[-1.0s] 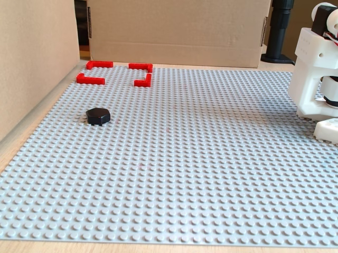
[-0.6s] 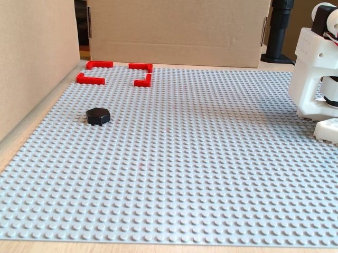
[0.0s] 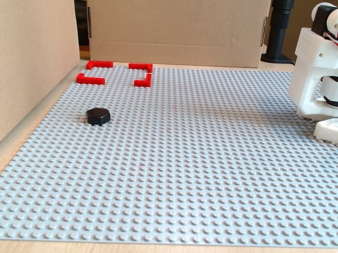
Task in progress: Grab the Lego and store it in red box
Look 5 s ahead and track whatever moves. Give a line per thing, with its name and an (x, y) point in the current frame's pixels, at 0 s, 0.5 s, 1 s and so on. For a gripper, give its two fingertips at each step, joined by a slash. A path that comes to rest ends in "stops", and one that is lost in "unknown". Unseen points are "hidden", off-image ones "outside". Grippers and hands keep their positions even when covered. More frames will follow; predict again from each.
white robot gripper: outside outside outside outside outside outside outside outside (106, 94)/(99, 76) (96, 112)/(92, 88) (97, 123)/(93, 105)

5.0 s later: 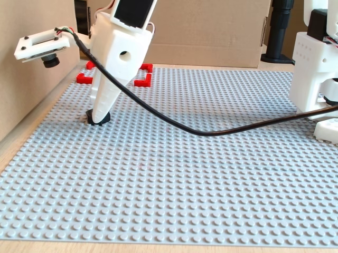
black hexagonal Lego piece: (98, 116) (98, 116) (99, 118) (104, 117) (116, 40) (128, 30) (129, 57) (128, 74) stops
white robot gripper: (97, 123)/(93, 105) (98, 128)/(94, 108) (92, 129)/(91, 110) (96, 127)/(95, 113) (105, 46)/(111, 38) (116, 32)/(127, 27) (120, 44)/(134, 39) outside outside outside outside

